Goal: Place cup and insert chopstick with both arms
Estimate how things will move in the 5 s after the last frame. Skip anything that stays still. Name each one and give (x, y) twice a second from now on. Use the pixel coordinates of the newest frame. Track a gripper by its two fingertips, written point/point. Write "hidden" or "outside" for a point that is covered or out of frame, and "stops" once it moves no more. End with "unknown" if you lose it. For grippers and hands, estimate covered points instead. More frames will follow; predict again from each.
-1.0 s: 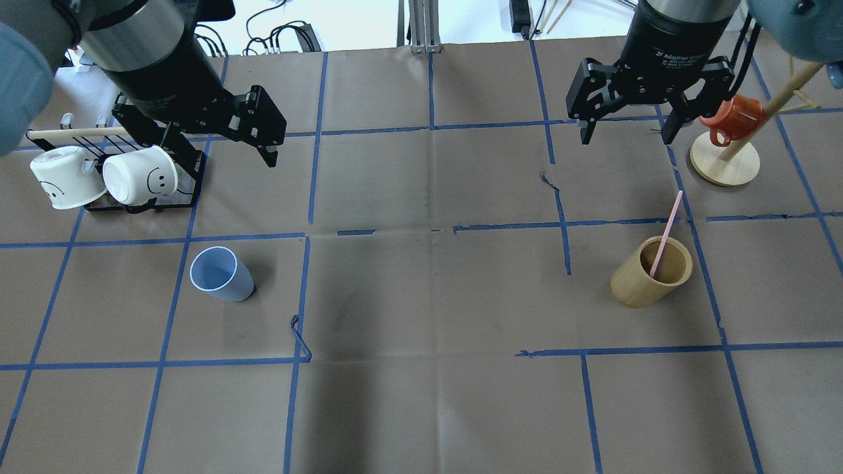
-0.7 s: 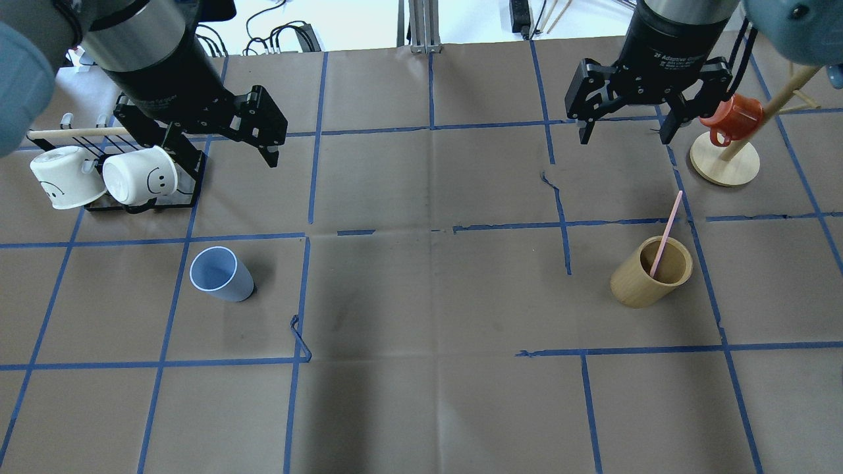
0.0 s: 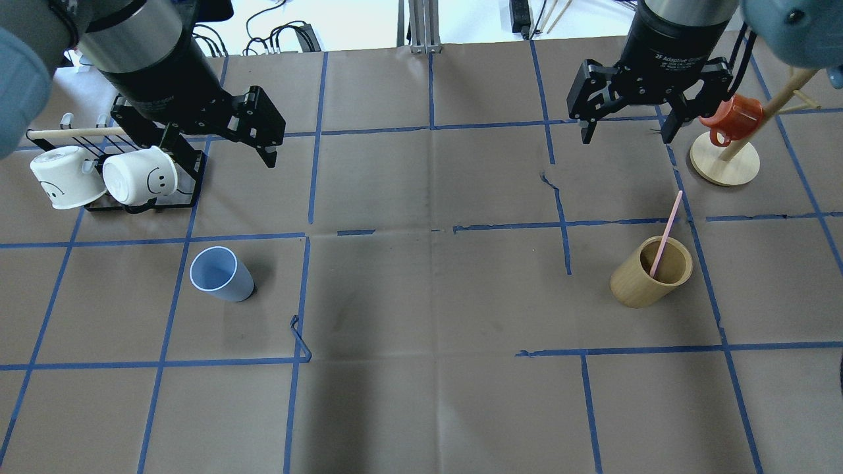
light blue cup: (221, 274) (221, 274) (221, 274) (221, 274) (221, 274) (235, 270) (288, 253) (341, 236) (406, 223) (440, 218) (436, 217)
pink chopstick: (664, 241) (664, 241) (664, 241) (664, 242) (665, 243) (666, 237) (668, 212) (670, 187) (658, 178) (645, 178) (639, 176)
robot's left gripper: (198, 163)/(271, 161) (195, 165)/(268, 165) (170, 189)/(236, 190) (187, 236)/(243, 238) (214, 265)/(264, 267) (235, 275)/(258, 276) (250, 273)/(252, 273) (323, 242)/(325, 242) (437, 208)/(440, 208) (458, 213)/(461, 212) (450, 214)/(454, 213)
robot's right gripper: (590, 138)/(663, 138) (655, 135)/(728, 137) (668, 156)/(735, 159) (644, 201)/(704, 203) (658, 213)/(688, 214) (677, 200)/(682, 200) (706, 149)/(711, 149) (719, 107)/(724, 107) (673, 114)/(678, 115) (661, 114)/(666, 114) (657, 113)/(662, 114)

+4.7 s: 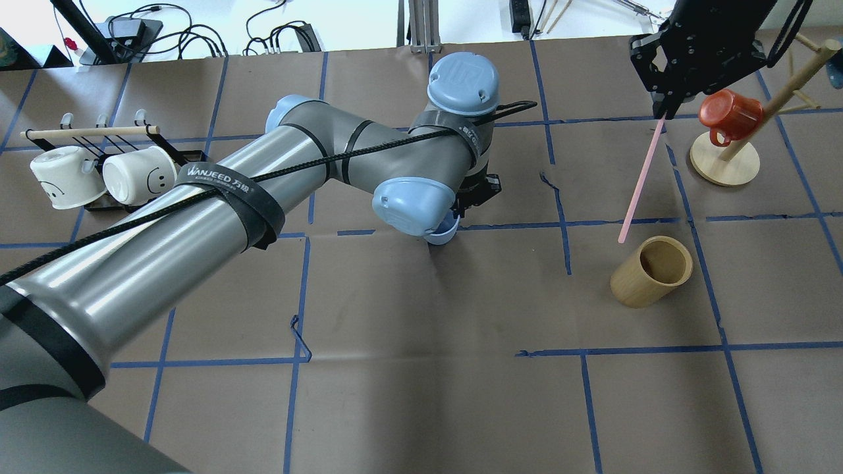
pink chopstick: (643, 176) (635, 175) (627, 173) (597, 168) (518, 152) (453, 135) (434, 152) (436, 176) stops
robot's left gripper: (455, 213)/(457, 212) (445, 215)/(455, 213) (414, 196)/(453, 191) (291, 173)/(352, 176) (215, 160)/(284, 167) (227, 161)/(294, 166) (216, 156)/(285, 158) (193, 153)/(263, 153) (194, 155)/(264, 155) (192, 159)/(262, 159) (191, 161)/(261, 161)
robot's right gripper: (659, 114)/(664, 114) (654, 113)/(659, 113) (639, 111)/(644, 112) (614, 105)/(618, 106) (529, 97)/(533, 98) (452, 80)/(456, 81) (438, 100)/(441, 100) (439, 134)/(443, 134) (438, 141)/(442, 142) (440, 102)/(493, 107) (540, 94)/(607, 94)

